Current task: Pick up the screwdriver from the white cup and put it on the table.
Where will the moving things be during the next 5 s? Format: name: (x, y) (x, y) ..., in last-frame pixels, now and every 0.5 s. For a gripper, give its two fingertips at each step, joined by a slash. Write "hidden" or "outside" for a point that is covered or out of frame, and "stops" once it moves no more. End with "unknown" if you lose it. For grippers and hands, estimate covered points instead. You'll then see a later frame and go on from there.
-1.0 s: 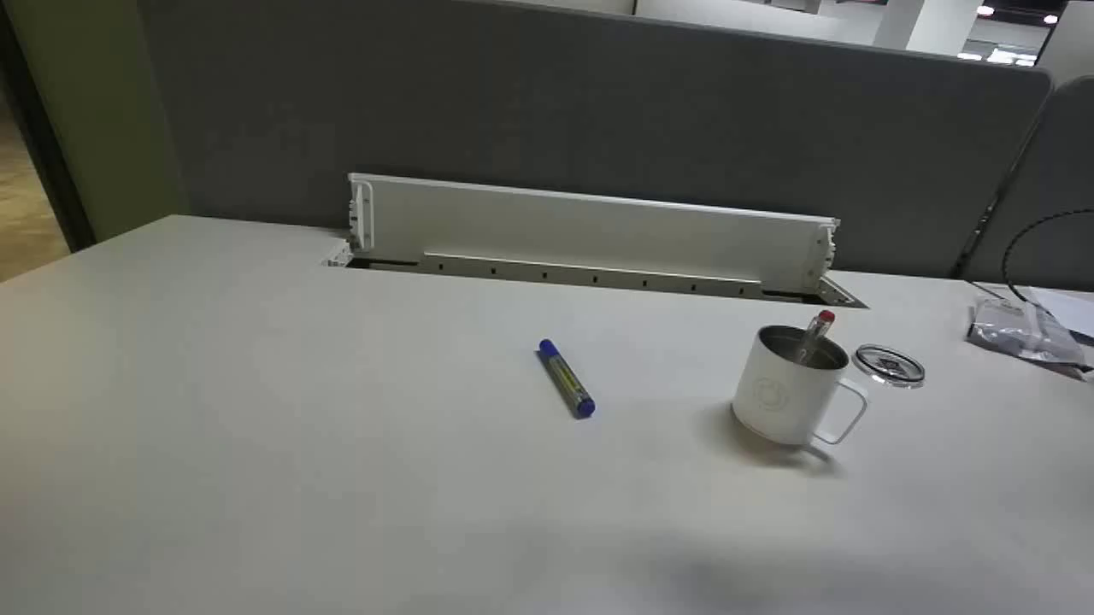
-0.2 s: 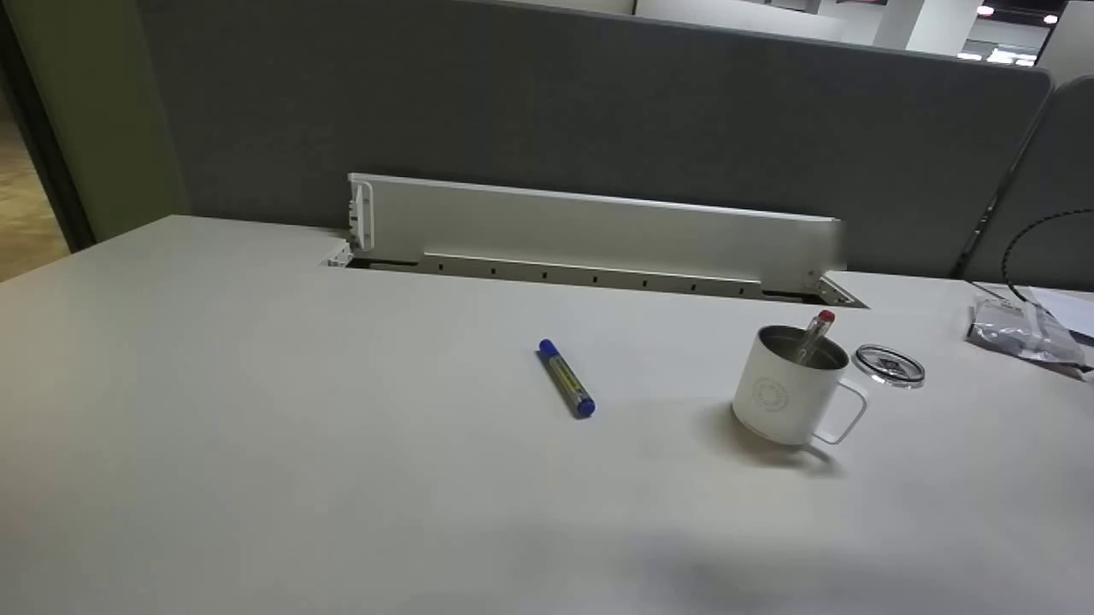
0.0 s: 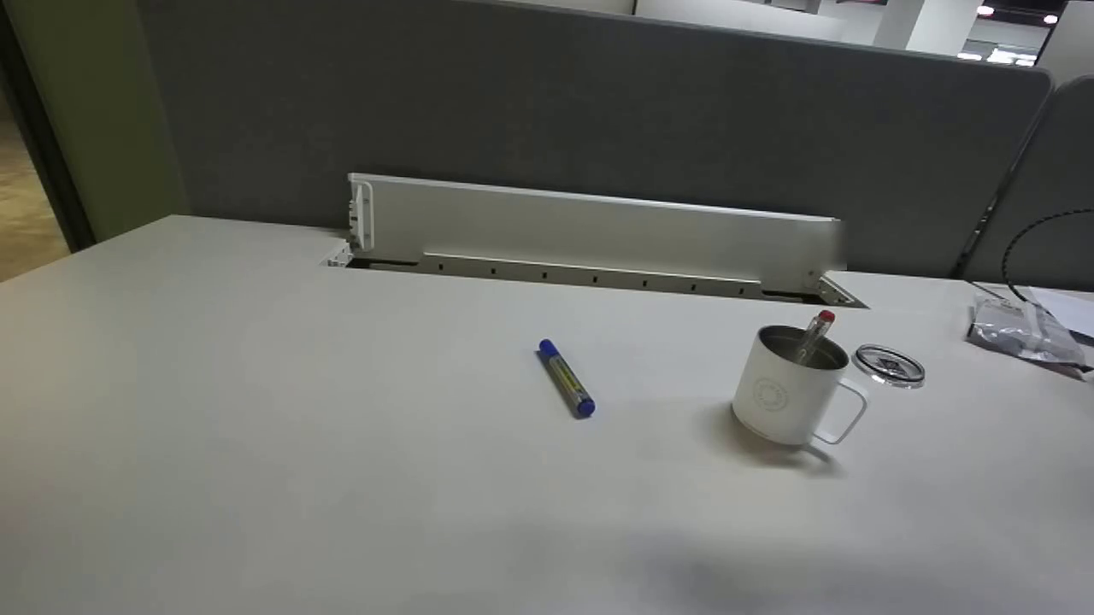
gripper: outside outside outside (1047, 73)/(928, 48) (962, 158)/(865, 134) (916, 218)/(830, 192) (914, 222)/(829, 196) (870, 260)/(793, 235) (863, 314)/(785, 291) (878, 315)/(797, 291) (867, 322)/(789, 294)

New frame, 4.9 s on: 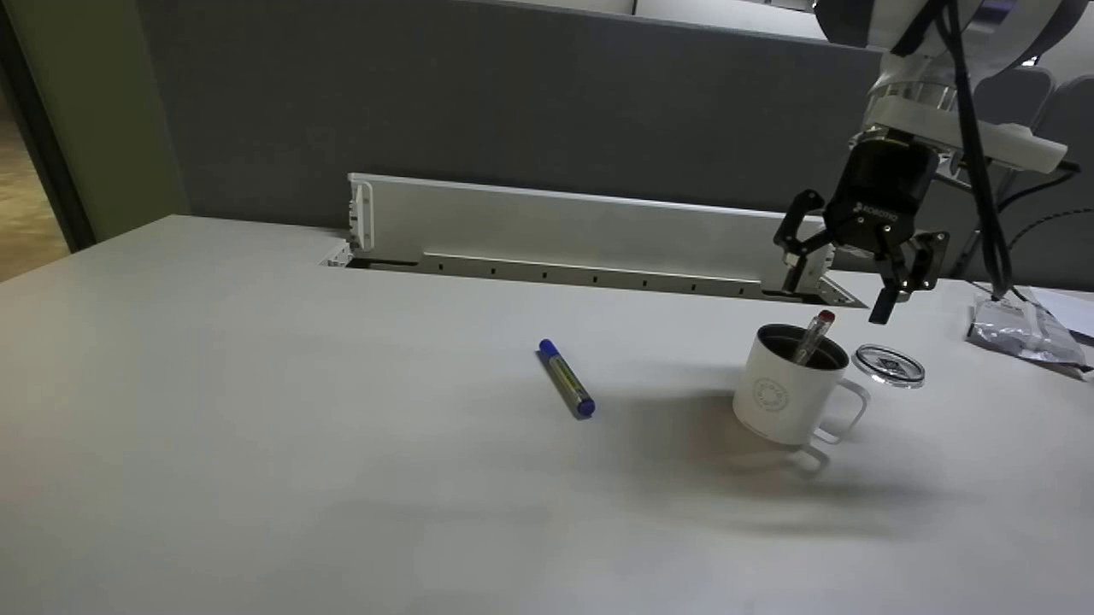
clear screwdriver with red cap: (803, 359) (791, 356) (772, 340) (766, 266) (745, 222) (707, 261) (668, 300) (638, 334) (639, 346) stops
white cup with handle: (793, 386) (791, 385) (780, 383) (776, 383) (776, 383) (776, 384) (776, 385) (775, 385) (767, 378) stops
gripper: (873, 321)/(791, 293) (816, 325)/(773, 304) (796, 317)/(771, 304) (805, 214)/(780, 201) (774, 190)/(753, 177) (702, 286)/(684, 271) (678, 292)/(665, 275) (671, 333)/(657, 317) (663, 339)/(641, 327) (686, 272)/(636, 253) (743, 187)/(676, 170)

